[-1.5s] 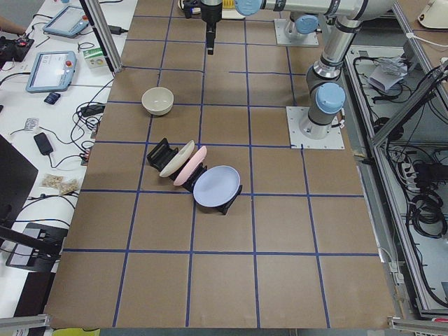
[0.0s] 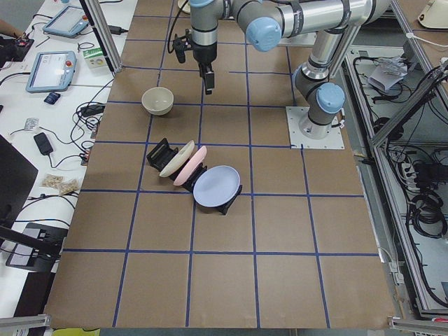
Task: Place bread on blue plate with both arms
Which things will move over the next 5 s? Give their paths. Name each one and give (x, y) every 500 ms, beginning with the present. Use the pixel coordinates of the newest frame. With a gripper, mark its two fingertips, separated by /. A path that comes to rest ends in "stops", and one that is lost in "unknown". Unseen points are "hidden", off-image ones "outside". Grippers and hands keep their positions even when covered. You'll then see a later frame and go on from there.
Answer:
blue plate: (216, 186) (216, 186) (216, 186) (217, 186) (217, 187) (218, 187) (225, 171) (234, 150) (240, 120) (232, 98) (219, 81)
right gripper: (209, 94)/(209, 90) (208, 144)/(210, 138) (207, 193)/(210, 187) (206, 217)/(209, 211) (205, 217)/(207, 212) (203, 217)/(205, 213) (208, 201)/(210, 197) (216, 179)/(217, 176) (224, 149)/(226, 146) (220, 125)/(222, 122) (211, 104)/(212, 101)

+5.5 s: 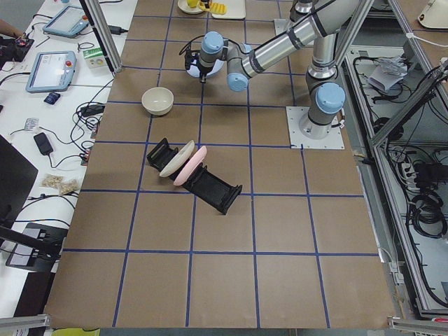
yellow ridged bread: (213, 8) (208, 22) (206, 38) (205, 55) (209, 65) stops
right gripper: (202, 83)/(203, 80) (204, 82)/(206, 78) (204, 74)/(205, 71) (202, 64)/(202, 60) (206, 55)/(206, 52) (209, 52)/(209, 49) stops
left gripper: (207, 9)/(206, 6) (203, 24)/(202, 20) (200, 40)/(200, 36) (199, 56)/(199, 52) (203, 66)/(203, 62) (205, 66)/(204, 62) (203, 62)/(202, 58) (201, 44)/(201, 40) (200, 25)/(200, 22) outside outside

